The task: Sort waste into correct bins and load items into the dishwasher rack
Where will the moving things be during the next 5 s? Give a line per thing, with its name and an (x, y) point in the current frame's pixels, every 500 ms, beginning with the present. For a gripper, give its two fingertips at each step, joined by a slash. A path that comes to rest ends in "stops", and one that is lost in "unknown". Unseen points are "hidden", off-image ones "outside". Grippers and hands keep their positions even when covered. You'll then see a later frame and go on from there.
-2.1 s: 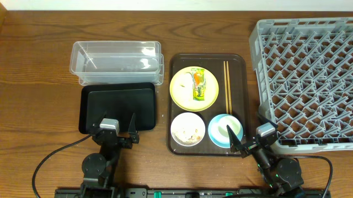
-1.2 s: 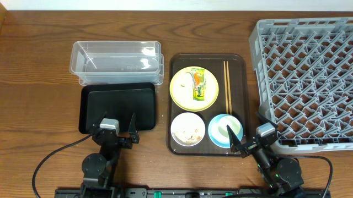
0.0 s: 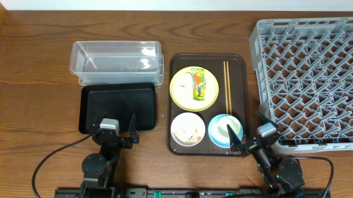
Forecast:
white plastic spoon: (186, 88) (186, 88) (186, 88) (186, 88) hidden hidden hidden hidden hidden hidden (134, 65)
robot's left gripper: (109, 107)/(137, 113) (125, 108)/(149, 118) (124, 100)/(149, 108) (153, 102)/(171, 109) (181, 98)/(200, 104) (190, 82)/(205, 86) (189, 89)/(197, 91) (194, 76)/(194, 77) (140, 51)/(156, 50) (187, 67)/(205, 72) (201, 89)/(209, 92)
robot's right gripper: (228, 125)/(255, 113) (222, 133)/(245, 117) (225, 121)/(251, 108) (209, 122)/(231, 110) (226, 117)/(254, 114) (228, 119)/(256, 117) stops

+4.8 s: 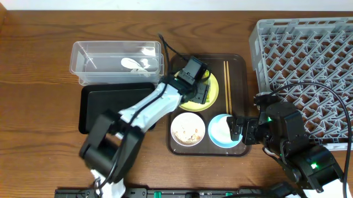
yellow-green snack wrapper: (203, 86) (200, 84) (161, 60) (146, 58) (149, 63) stops
white cup: (228, 127) (228, 127) (228, 127) (228, 127) (228, 127) (228, 127) (228, 127) (229, 127) (229, 127) (230, 128) (219, 110)
robot's left gripper: (196, 84)/(211, 89) (202, 91)/(202, 91) (162, 52)/(163, 52) (137, 63)/(154, 61) (147, 79)/(167, 82) (162, 79)/(179, 82) (176, 107)/(192, 111) (198, 131)/(213, 137) (213, 125)/(226, 129) (225, 125)/(236, 127) (224, 117)/(224, 117)
robot's right gripper: (228, 119)/(256, 118) (228, 119)/(255, 118) (227, 119)/(255, 118) (228, 118)/(256, 117) (234, 112)/(264, 113) (235, 115)/(265, 116) (244, 111)/(273, 116) (247, 114)/(276, 120) (248, 115)/(277, 122) (256, 117)/(283, 128) (253, 118)/(280, 128)

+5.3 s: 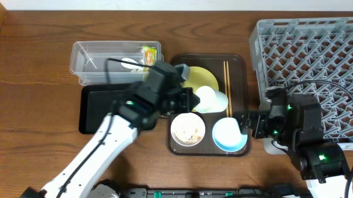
white cup: (212, 100) (212, 105) (218, 105) (245, 104) (298, 117) (289, 130) (286, 133) stops
white bowl: (188, 129) (188, 129) (188, 129) (188, 129) (188, 129) (188, 129) hidden hidden (187, 129) (185, 128) (160, 111)
rice and food scraps: (188, 133) (188, 133) (188, 133) (188, 133) (188, 133) (188, 133) hidden hidden hidden hidden (157, 116)
robot's left gripper: (206, 97)/(206, 97) (204, 103)/(204, 104) (203, 105)/(204, 106) (202, 105)/(206, 108) (202, 105)/(206, 108) (202, 104)/(206, 108) (203, 126)/(217, 130) (210, 133)/(222, 138) (207, 131)/(216, 134) (208, 132)/(208, 132) (178, 97)/(178, 97)
robot's right gripper: (234, 113)/(258, 112) (212, 122)/(223, 101) (206, 122)/(211, 106) (242, 111)/(255, 109) (290, 123)/(306, 134) (278, 126)/(300, 141) (269, 112)/(293, 126) (262, 113)/(287, 118) stops

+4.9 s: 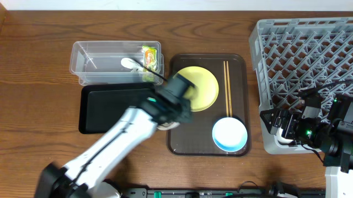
white bowl: (165, 113) (145, 105) (140, 100) (137, 98) (135, 99) (134, 100) (132, 101) (134, 105) hidden (191, 137) (192, 138)
rice and food scraps: (165, 117) (135, 114) (129, 113) (131, 110) stops
robot's left gripper: (190, 107)/(190, 107) (146, 89)/(146, 89) (140, 88)/(140, 88) (137, 88)/(137, 88) (133, 85)/(133, 84) (143, 82)/(143, 82) (140, 87)/(140, 87) (150, 98)/(150, 98) (187, 118)/(188, 118) (207, 132)/(216, 138) (210, 113)/(231, 126)

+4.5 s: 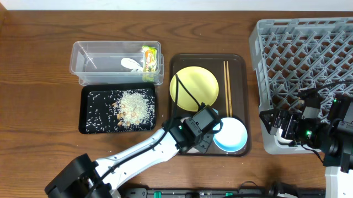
robot's left gripper: (206, 131)/(217, 138) (209, 111)/(231, 124) (167, 73)/(195, 81) (103, 70)/(137, 78) (104, 103)/(135, 112) (111, 109)/(140, 117) stops
robot's right gripper: (261, 114)/(286, 118) (261, 114)/(286, 118) (261, 114)/(286, 118) (261, 114)/(286, 118) (261, 114)/(286, 118) (261, 114)/(286, 118) (261, 114)/(286, 118) (262, 112)/(286, 117) (241, 120)/(260, 122) (222, 105)/(235, 105) (219, 97)/(228, 97)

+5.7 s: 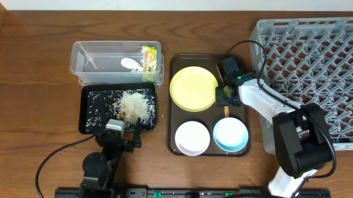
wooden chopstick: (225, 90) (225, 90) (224, 90) (218, 90) (219, 89) (220, 89) (220, 89) (220, 89) (241, 77) (267, 62) (288, 51)
wooden chopstick: (227, 90) (227, 90) (227, 90) (229, 89) (244, 87) (259, 84) (269, 83) hidden hidden hidden (269, 83)
robot's right gripper: (222, 99)/(230, 99) (228, 92)/(232, 92) (228, 94)/(231, 94) (231, 97)/(231, 97) (268, 65)/(268, 65) (271, 72)/(279, 72) (236, 81)/(246, 80) (214, 104)/(224, 104) (222, 103)/(222, 103) (251, 83)/(251, 83) (282, 78)/(282, 78)

